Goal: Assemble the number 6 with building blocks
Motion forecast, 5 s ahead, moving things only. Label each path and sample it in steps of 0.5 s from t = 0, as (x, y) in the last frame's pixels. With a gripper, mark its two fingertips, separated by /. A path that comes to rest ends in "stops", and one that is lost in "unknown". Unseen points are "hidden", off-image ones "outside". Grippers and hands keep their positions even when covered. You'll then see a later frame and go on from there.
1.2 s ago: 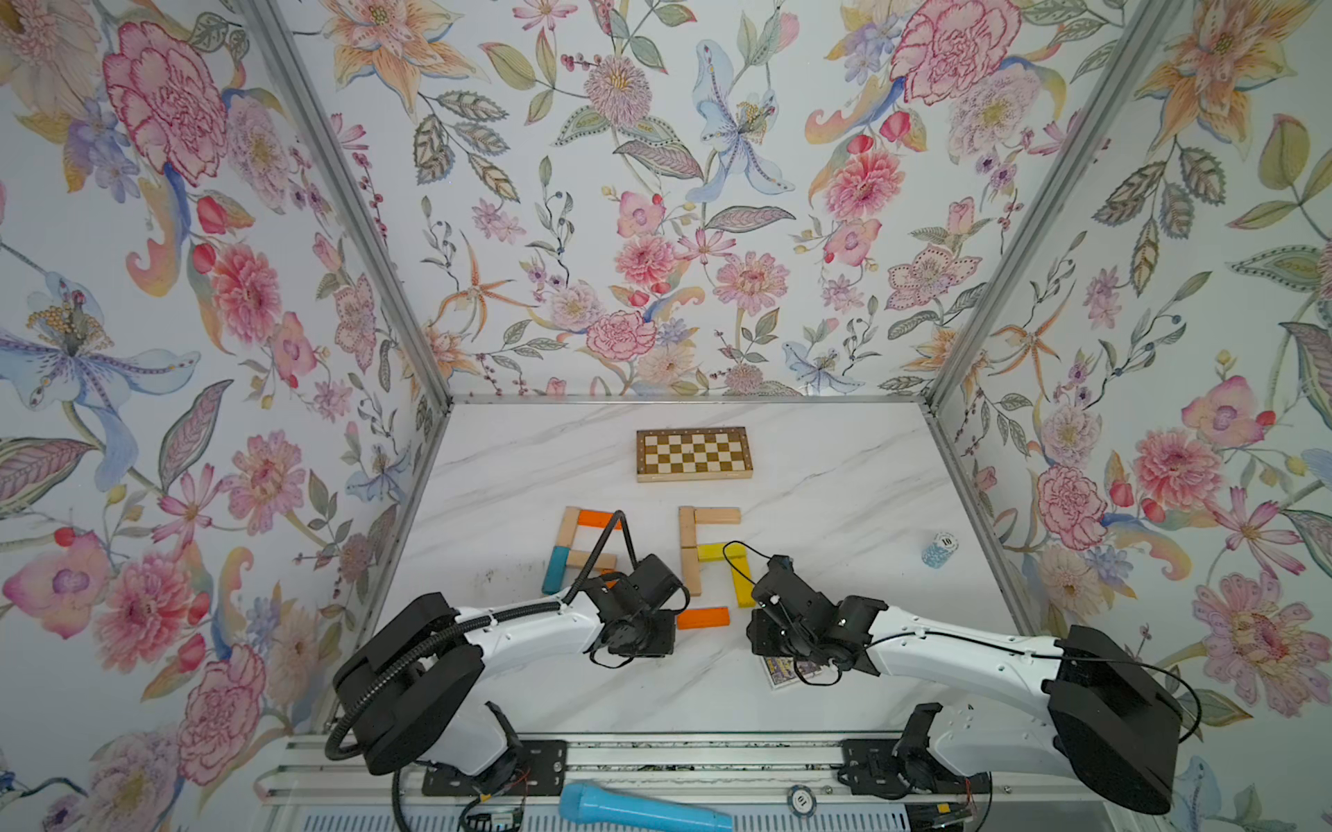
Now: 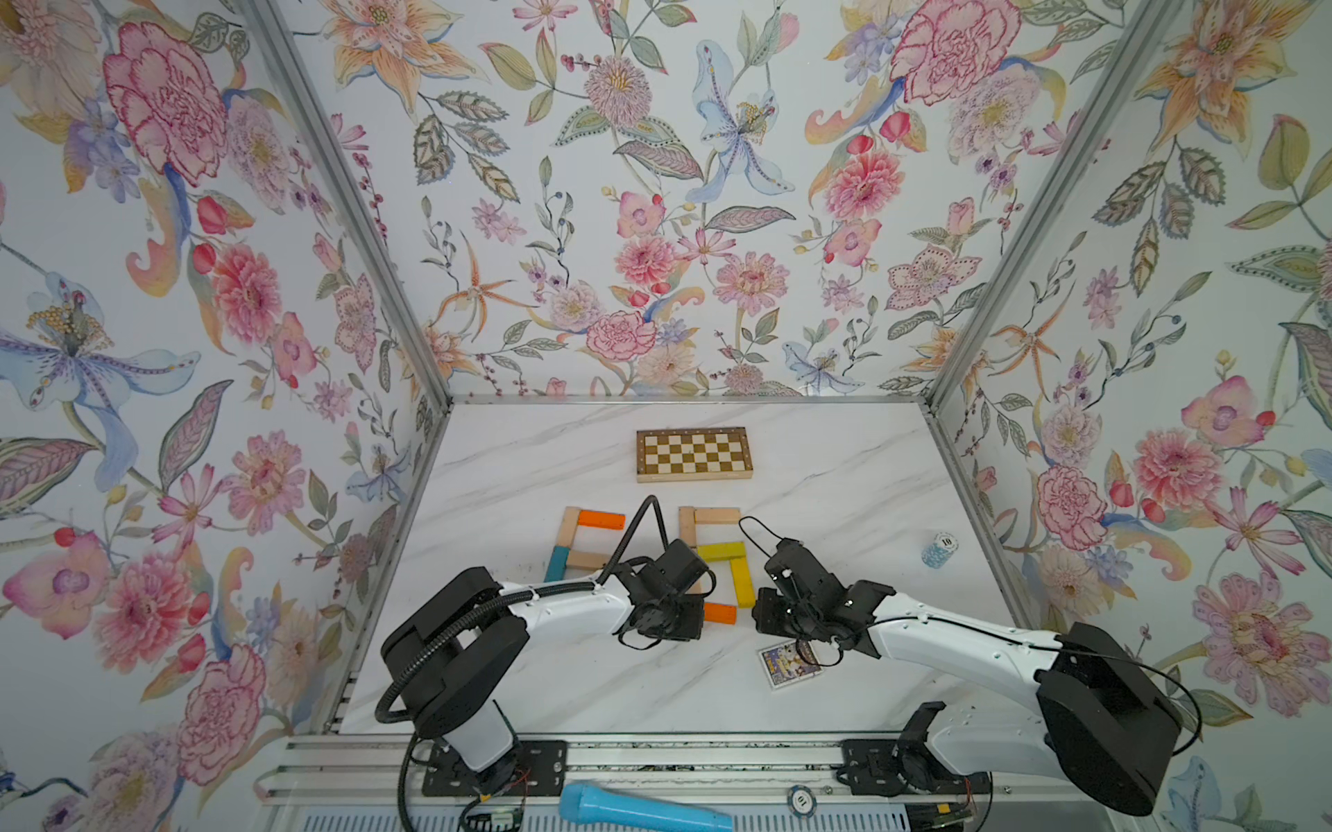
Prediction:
robot's left gripper: (691, 628)/(696, 629) (720, 632)/(724, 632) (724, 626)/(728, 626) (723, 620)/(727, 621) (702, 630)/(706, 631) (705, 624)/(708, 625) (708, 618)/(711, 619) (710, 615)/(714, 616) (584, 480)/(640, 479) (466, 537)/(519, 525) (482, 520)/(534, 512)
robot's right gripper: (754, 612)/(761, 614) (791, 579)/(798, 582) (795, 582)/(802, 584) (792, 585)/(800, 587) (787, 592)/(794, 594) (786, 592)/(793, 594) (785, 591)/(792, 593) (784, 591)/(794, 593) (862, 515)/(918, 529) (871, 539)/(925, 550) (866, 517)/(918, 525)

